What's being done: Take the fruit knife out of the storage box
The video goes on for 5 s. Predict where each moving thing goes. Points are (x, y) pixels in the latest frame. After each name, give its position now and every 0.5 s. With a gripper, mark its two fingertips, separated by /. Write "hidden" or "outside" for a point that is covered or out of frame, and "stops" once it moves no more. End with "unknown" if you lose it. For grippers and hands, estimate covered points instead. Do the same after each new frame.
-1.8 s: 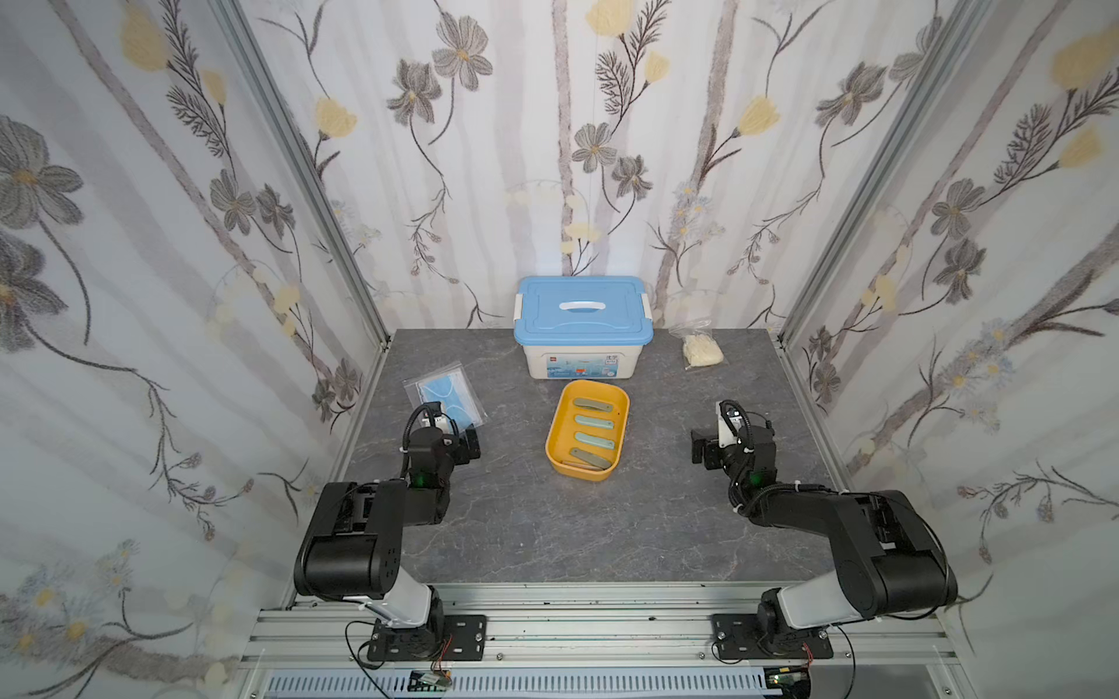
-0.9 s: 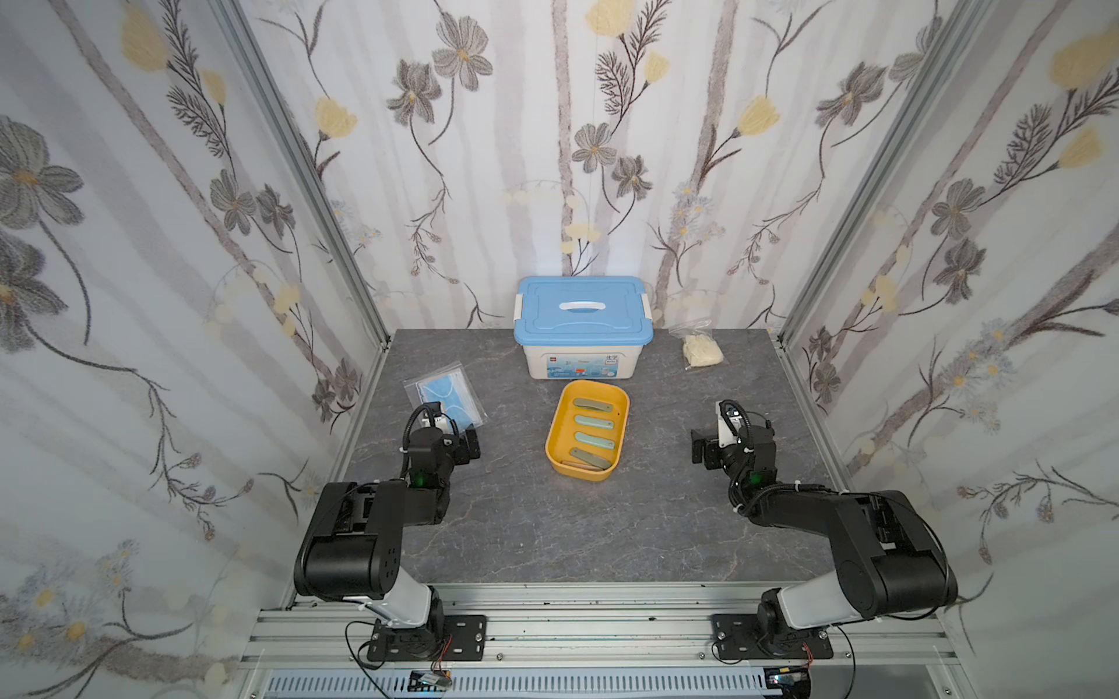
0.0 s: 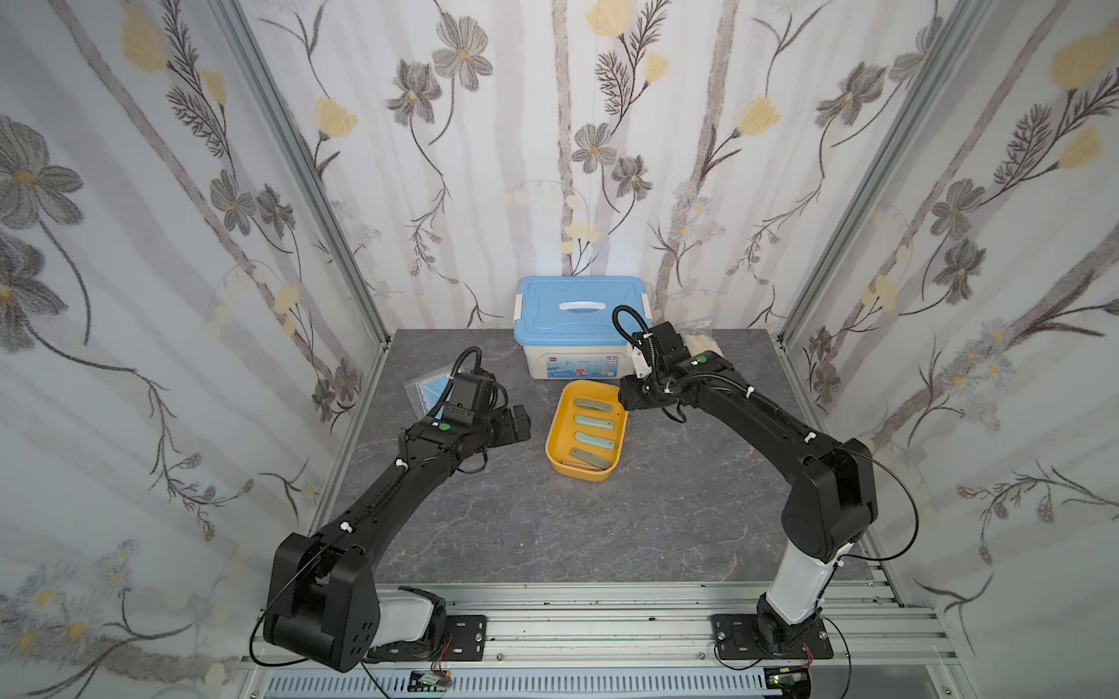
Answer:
mint green fruit knife: (594, 423) (594, 423) (594, 423) (604, 433) (613, 443) (619, 447) stops
olive green fruit knife: (594, 405) (594, 405) (594, 405) (610, 422) (625, 439) (633, 446) stops
pink fruit knife: (582, 463) (582, 463) (582, 463) (573, 459) (565, 454) stops
robot's left gripper: (487, 431)/(527, 422) (530, 473)/(568, 460) (532, 451)/(572, 443) (509, 441)/(548, 437) (514, 425)/(552, 420) (523, 412)/(563, 407) (533, 437)/(545, 435) (539, 453)/(545, 452) (522, 440)/(552, 436) (525, 454)/(563, 445) (528, 457)/(565, 447)
robot's right gripper: (619, 398)/(640, 395) (596, 412)/(597, 412) (606, 429)/(607, 429) (612, 437)/(612, 436) (613, 451)/(614, 451) (607, 441)/(618, 439) (587, 444)/(619, 441) (584, 452)/(610, 450) stops

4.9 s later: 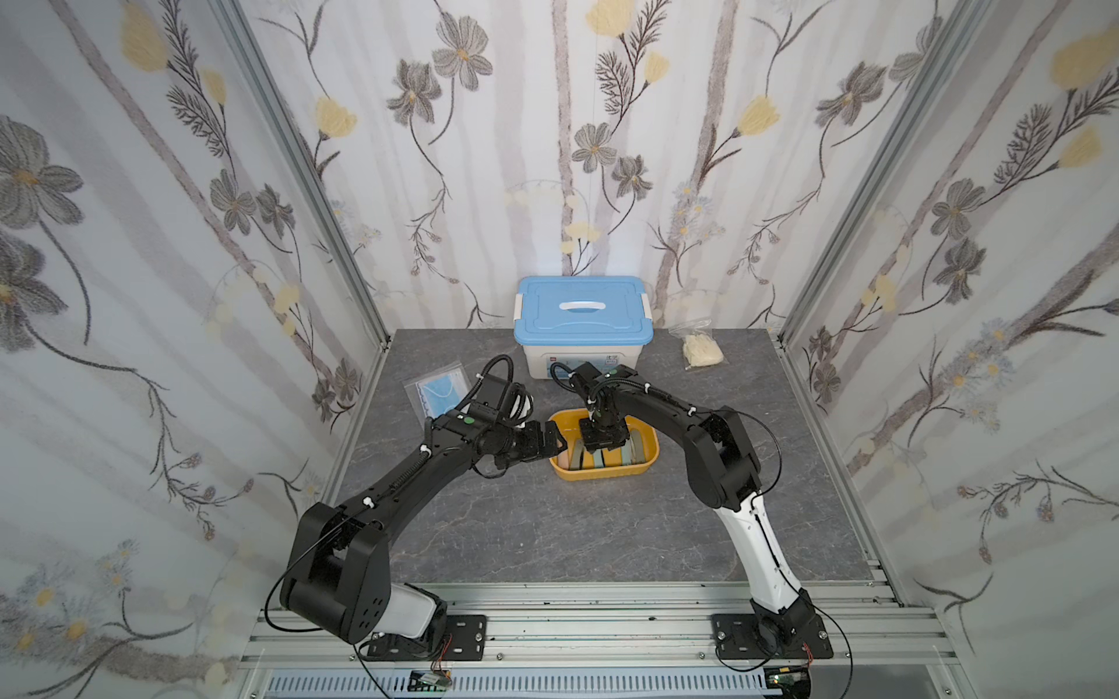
mint green fruit knife: (598, 453) (599, 453) (600, 453) (608, 444) (617, 435) (651, 417) (683, 431) (682, 442) stops
robot's left gripper: (528, 455)/(565, 446) (528, 457)/(565, 447) (528, 456)/(565, 446) (531, 455)/(567, 445) (543, 441)/(578, 432) (580, 416)/(615, 409) (616, 423)/(652, 419) (620, 431)/(656, 426) (619, 423)/(655, 419) (587, 413)/(623, 408) (560, 435)/(596, 430)
robot's right gripper: (591, 452)/(608, 450) (593, 453)/(603, 452) (594, 452)/(604, 450) (603, 447)/(612, 446) (609, 424)/(619, 424) (650, 398)/(660, 398) (680, 423)/(691, 424) (675, 434)/(688, 435) (671, 419)/(699, 423) (646, 406)/(687, 411) (612, 426)/(647, 426)

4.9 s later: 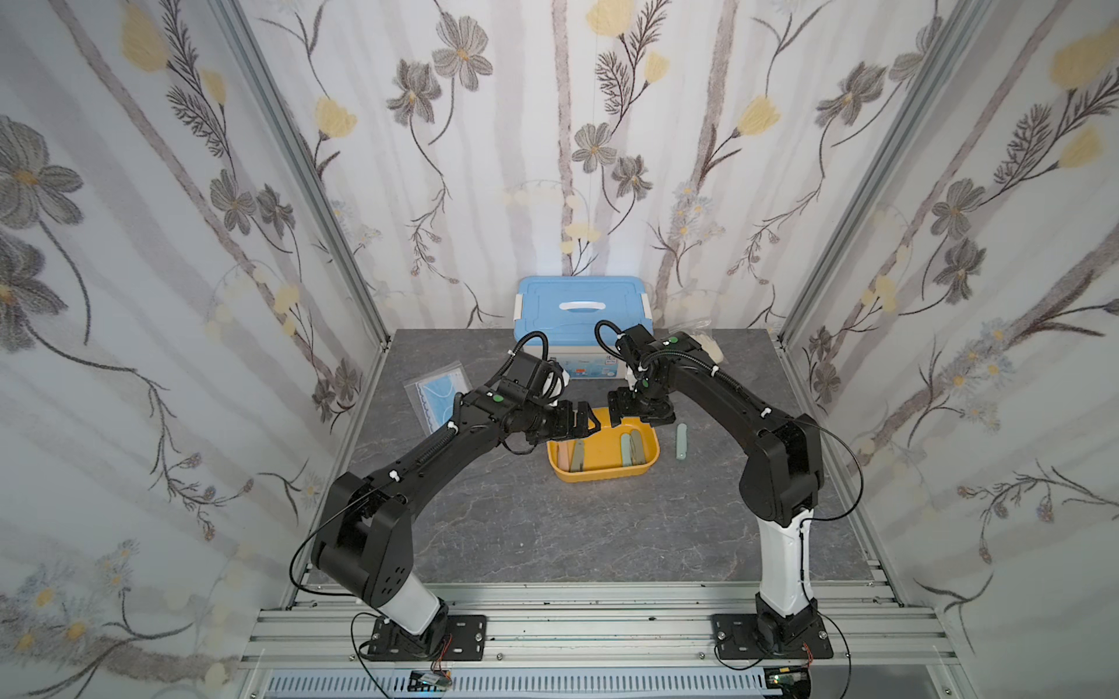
robot's left gripper: (562, 432)/(599, 427) (549, 450)/(586, 444) stops
robot's right gripper: (613, 424)/(650, 424) (608, 443)/(635, 442) (607, 455)/(632, 453) (604, 455)/(626, 454) (602, 447)/(624, 446) (605, 436)/(628, 434) (605, 433)/(626, 432) (604, 438)/(625, 437) stops

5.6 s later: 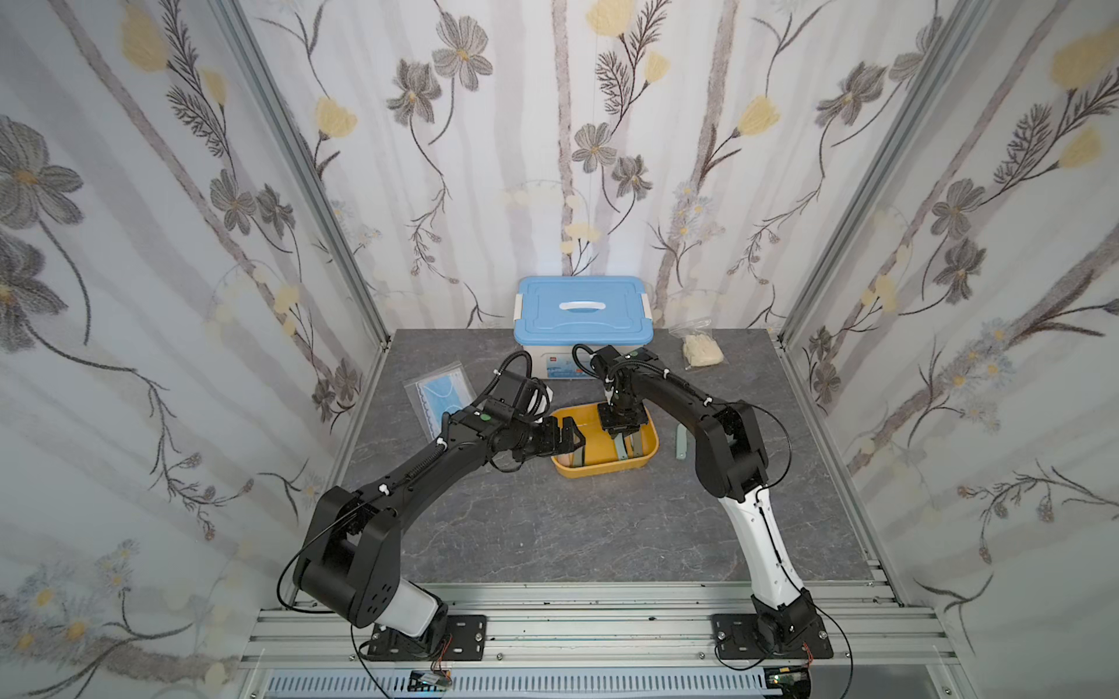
mint green fruit knife: (621, 444) (625, 431) (641, 418) (666, 417) (672, 428) (669, 438) stops
robot's left gripper: (547, 448)/(583, 441) (551, 439)/(587, 432) (567, 420)/(603, 413) (598, 414)/(633, 409) (603, 421)/(638, 417) (603, 423)/(638, 419) (602, 417)/(638, 413) (581, 411)/(617, 406) (557, 429)/(594, 424) (553, 441)/(589, 435) (553, 440)/(589, 434)
robot's right gripper: (613, 436)/(623, 435) (616, 419)/(626, 418) (631, 401)/(641, 401) (663, 405)/(673, 405) (667, 418)/(677, 418) (663, 427)/(673, 427) (660, 420)/(678, 421) (645, 408)/(665, 408) (620, 423)/(641, 421) (622, 439)/(642, 436) (623, 444)/(642, 441)

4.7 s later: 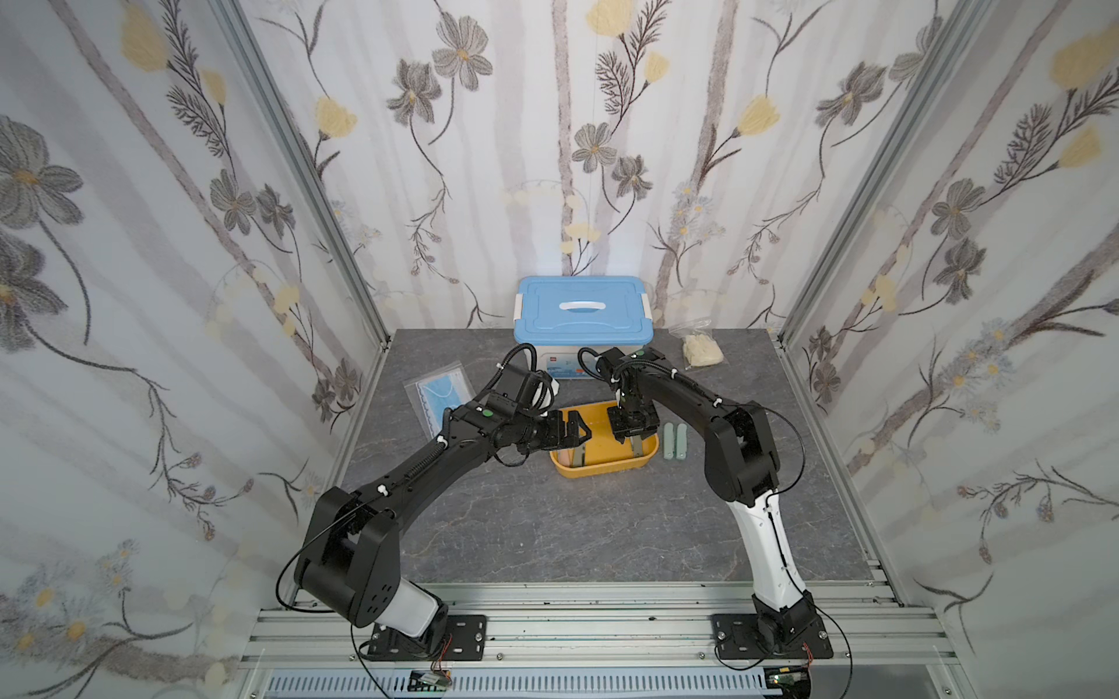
olive green fruit knife: (636, 440) (636, 443) (634, 445) (631, 447) (627, 449) (626, 449) (626, 449) (628, 447) (633, 436) (645, 418) (676, 427)
robot's left gripper: (553, 440)/(589, 434) (553, 440)/(589, 434) (553, 439)/(589, 433) (553, 439)/(589, 433) (554, 440)/(590, 433) (555, 438)/(591, 432) (556, 438)/(591, 432) (556, 430)/(592, 424) (561, 421)/(596, 415) (576, 410)/(611, 405) (600, 409)/(635, 405)
robot's right gripper: (622, 441)/(641, 438) (624, 443)/(643, 440) (622, 444)/(639, 441) (621, 444)/(633, 442) (615, 447)/(630, 444) (617, 448)/(629, 446) (618, 447)/(627, 446) (620, 438)/(629, 436) (621, 426)/(631, 425) (635, 405)/(645, 404) (669, 415)/(679, 415)

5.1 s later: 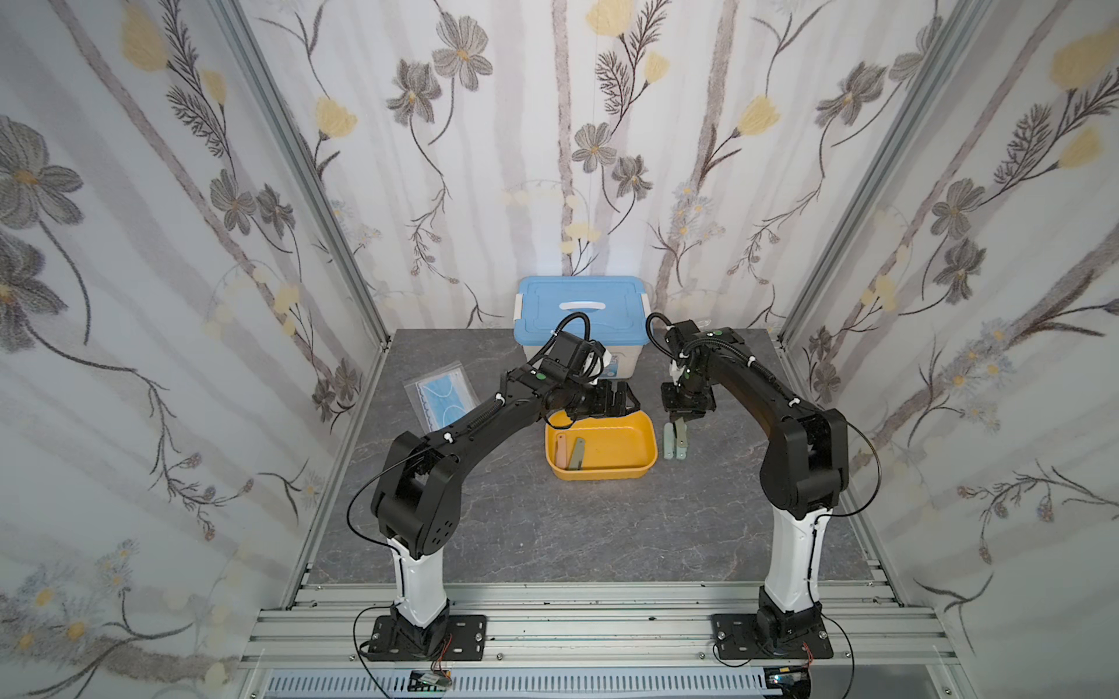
olive green fruit knife: (680, 428) (694, 445) (702, 456) (701, 457) (699, 456) (699, 456) (699, 456) (699, 456) (699, 456) (699, 456) hidden
robot's left gripper: (604, 410)/(639, 406) (623, 414)/(659, 412) (628, 415)/(664, 414) (628, 408)/(665, 407) (613, 395)/(650, 392) (580, 390)/(618, 388) (544, 415)/(582, 411) (513, 423)/(550, 418) (520, 428)/(557, 422) (552, 424)/(592, 419) (568, 443)/(602, 442)
robot's right gripper: (673, 419)/(683, 419) (696, 444)/(706, 445) (694, 447)/(707, 448) (688, 446)/(709, 448) (677, 433)/(717, 438) (653, 426)/(696, 429) (608, 435)/(645, 436) (578, 437)/(603, 439) (586, 435)/(609, 438) (621, 441)/(664, 451) (633, 448)/(675, 459)

